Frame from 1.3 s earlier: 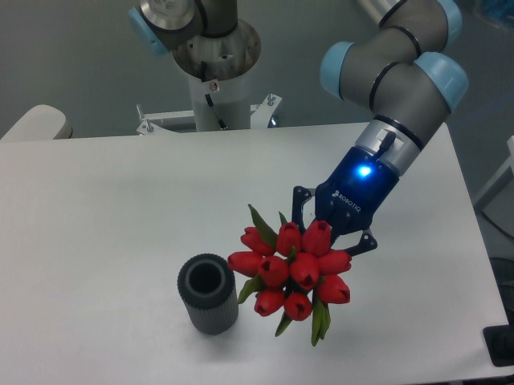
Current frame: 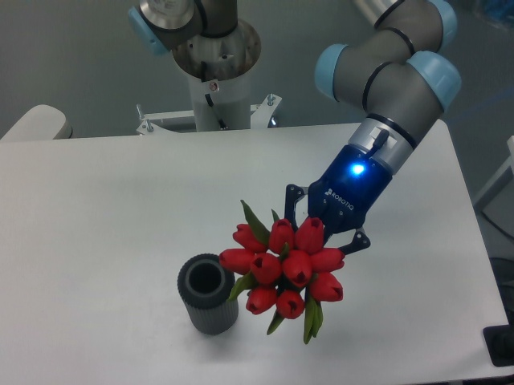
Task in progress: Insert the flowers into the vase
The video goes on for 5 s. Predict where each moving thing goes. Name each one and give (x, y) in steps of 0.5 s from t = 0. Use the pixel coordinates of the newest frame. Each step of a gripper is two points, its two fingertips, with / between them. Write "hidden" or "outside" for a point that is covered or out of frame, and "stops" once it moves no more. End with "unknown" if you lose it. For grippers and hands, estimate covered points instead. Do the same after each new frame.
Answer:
red tulip bouquet: (284, 269) (281, 253) (266, 215) (235, 199) (212, 199) (204, 204) (205, 219) (208, 234) (207, 246) (205, 257) (201, 270)
gripper: (293, 275)/(280, 266) (290, 271)/(277, 261) (265, 244)/(253, 231) (229, 234)/(219, 221) (210, 234)/(200, 221) (204, 239)/(195, 227) (203, 247)/(195, 235) (208, 259)/(200, 248) (212, 269)/(204, 258) (218, 277)/(203, 257) (234, 286)/(202, 243)

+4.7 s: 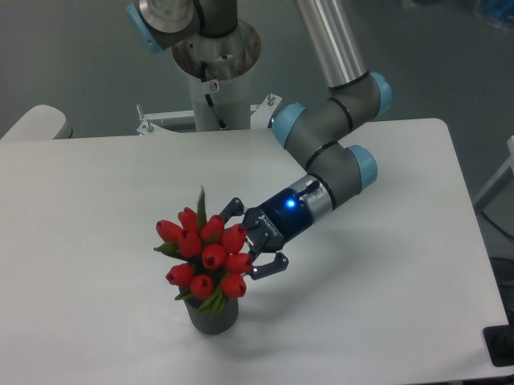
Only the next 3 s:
red tulip bouquet: (205, 261) (200, 275) (197, 282) stops
gripper: (222, 280)/(202, 253) (235, 287)/(203, 244) (243, 289)/(210, 248) (299, 281)/(260, 245) (378, 262)/(332, 235) (431, 227)/(383, 204) (451, 219)/(404, 187)

